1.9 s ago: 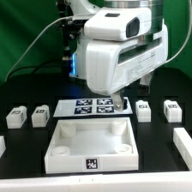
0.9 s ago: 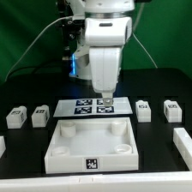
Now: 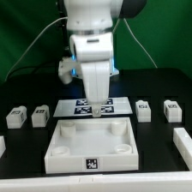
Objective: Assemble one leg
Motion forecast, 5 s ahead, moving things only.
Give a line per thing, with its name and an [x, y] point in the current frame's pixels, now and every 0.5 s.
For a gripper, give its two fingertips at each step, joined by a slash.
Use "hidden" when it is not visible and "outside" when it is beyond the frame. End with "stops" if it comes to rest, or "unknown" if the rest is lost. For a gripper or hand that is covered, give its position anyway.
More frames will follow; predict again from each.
white square tabletop: [92, 145] [92, 145] [93, 148] [95, 149] [115, 152] [136, 155] [141, 157] stops
gripper: [95, 116]/[92, 103] [95, 134]/[94, 119] [94, 130]/[94, 124] [94, 127]/[94, 126] [99, 128]/[99, 126] [134, 131]/[133, 130] [135, 135]/[135, 134] [137, 142]/[132, 128] [137, 143]/[132, 127] [135, 138]/[132, 123] [148, 119]/[163, 106]

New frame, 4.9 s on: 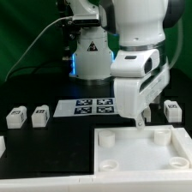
white table leg with tags: [173, 111] [173, 111] [173, 111] [173, 111] [173, 111] [173, 111] [174, 111] [174, 111] [174, 107] [173, 90] [176, 89]
gripper: [144, 122]/[155, 109] [168, 110]/outside [165, 101]/[190, 96] [160, 102]/[186, 98] [161, 108]/[187, 105] [162, 110]/[188, 107] [165, 110]/[184, 108] [169, 109]/[180, 108] [168, 108]/[180, 106] [165, 88]/[179, 85] [167, 81]/[182, 78]

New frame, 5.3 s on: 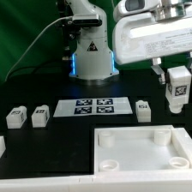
white table leg with tags: [178, 89] [188, 97] [179, 116] [176, 126] [179, 134] [181, 141] stops
gripper: [170, 81]/[186, 78] [184, 90]/outside [166, 107]/[184, 104] [165, 118]/[182, 115] [171, 126]/[187, 123] [171, 133]/[188, 130] [170, 133]/[187, 130] [160, 136]/outside [159, 137]/outside [161, 116]/outside [160, 114]/outside

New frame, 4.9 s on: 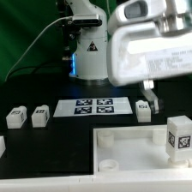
gripper: [161, 114]/outside [159, 122]/outside [161, 131]/outside [170, 133]/outside [172, 131]/outside [172, 129]/[185, 136] [171, 129]/[182, 137] [164, 129]/outside [162, 136]/outside [171, 133]/outside [169, 131]/[184, 137]

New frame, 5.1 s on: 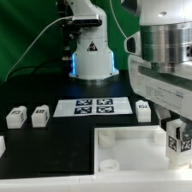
white table leg with tags: [179, 145] [180, 145] [180, 145] [180, 145] [182, 145] [181, 146] [180, 146] [180, 146] [180, 146] [181, 146] [183, 146]
gripper: [170, 130]/[182, 137] [168, 129]/[183, 139] [158, 129]/outside [166, 137]/outside [174, 134]/outside [173, 130]/[185, 138] [171, 128]/[188, 141] [161, 130]/outside [164, 134]/outside [174, 132]/outside [171, 131]/[190, 136]

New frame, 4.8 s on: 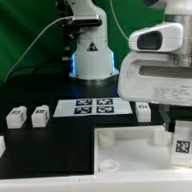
white square tabletop: [141, 157] [141, 155] [141, 156] [141, 157] [141, 157] [138, 157] [132, 154] [132, 153] [141, 156] stops
white table leg with tags: [183, 146] [182, 146] [181, 146] [180, 146] [180, 146] [175, 146] [167, 146] [169, 147] [181, 148] [180, 148] [179, 148]
gripper: [175, 131]/outside [168, 129]/[181, 137] [170, 126]/[181, 137] [161, 133]/outside [158, 139]/outside [146, 135]/[187, 132] [157, 133]/[176, 135] [166, 134]/[181, 141] [185, 133]/[190, 142] [186, 133]/[187, 145] [172, 131]/outside

